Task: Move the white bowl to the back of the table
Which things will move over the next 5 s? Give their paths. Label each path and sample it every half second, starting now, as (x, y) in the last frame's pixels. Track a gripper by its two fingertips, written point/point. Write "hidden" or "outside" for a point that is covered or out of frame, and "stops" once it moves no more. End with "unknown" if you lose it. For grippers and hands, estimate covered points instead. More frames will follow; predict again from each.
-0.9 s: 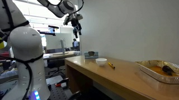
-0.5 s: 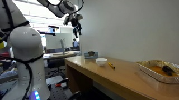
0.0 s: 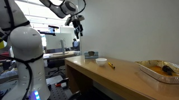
white bowl: (101, 62) (101, 62) (101, 62) (101, 62) (101, 62) (102, 62) (101, 60) (102, 59) (103, 57) (104, 57) (105, 58)
gripper: (82, 36)/(78, 39) (91, 43)/(87, 45) (97, 52)/(92, 53) (99, 58)/(94, 58) (100, 61)/(97, 61) (99, 60)/(98, 60) (98, 59)/(98, 59) (96, 55)/(95, 55) (98, 54)/(97, 54) (100, 56)/(100, 56) (102, 57)/(101, 58)

